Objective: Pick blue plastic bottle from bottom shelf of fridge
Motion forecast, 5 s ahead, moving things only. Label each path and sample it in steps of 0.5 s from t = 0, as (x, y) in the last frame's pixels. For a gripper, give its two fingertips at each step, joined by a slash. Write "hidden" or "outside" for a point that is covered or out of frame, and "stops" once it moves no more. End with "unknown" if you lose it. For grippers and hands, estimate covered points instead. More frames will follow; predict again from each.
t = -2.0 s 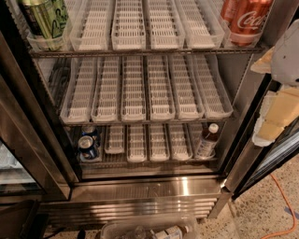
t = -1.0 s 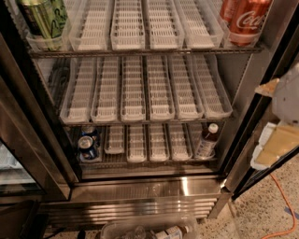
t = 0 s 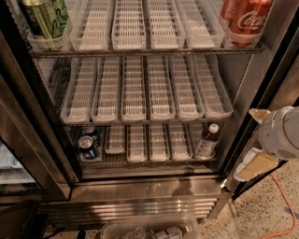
robot gripper: (249, 111)/(235, 177) (250, 115)/(234, 181) (245, 129)/(224, 190) (239, 142)/(215, 199) (233, 154)/(206, 207) (229, 159)/(200, 208) (225, 162)/(196, 208) (225, 161)/(194, 205) (225, 158)/(191, 195) (222, 156)/(185, 190) (222, 157)/(183, 189)

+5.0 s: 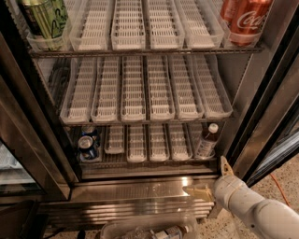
robot gripper: (222, 157)/(183, 189) (223, 156)/(180, 181) (226, 154)/(180, 175) (226, 153)/(182, 173) (226, 152)/(185, 167) (226, 149)/(187, 162) (226, 144)/(189, 156) (226, 142)/(190, 152) (224, 139)/(192, 148) (224, 138)/(194, 145) (224, 136)/(196, 141)

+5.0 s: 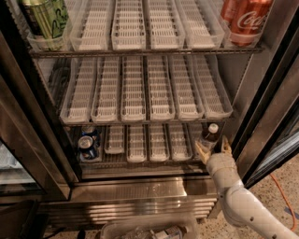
robot gripper: (224, 136)/(196, 141) (224, 136)/(195, 140) (223, 136)/(196, 139) (221, 137)/(196, 138) (221, 138)/(197, 139) (221, 138)/(198, 140) (221, 138)/(198, 140) (222, 136)/(198, 137) (223, 134)/(198, 134) (222, 134)/(198, 133) (217, 140)/(193, 141)

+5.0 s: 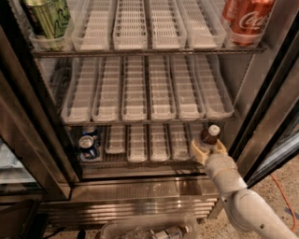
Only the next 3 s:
plastic bottle with white cap: (205, 144) (203, 150) (202, 154) (201, 154) (200, 155) (199, 158) (195, 163)
robot gripper: (217, 140)/(193, 141) (215, 146)/(192, 148) (214, 150)/(191, 152) (213, 150)/(190, 153) (213, 151)/(189, 153) (211, 153)/(187, 156) (208, 158)/(184, 162)

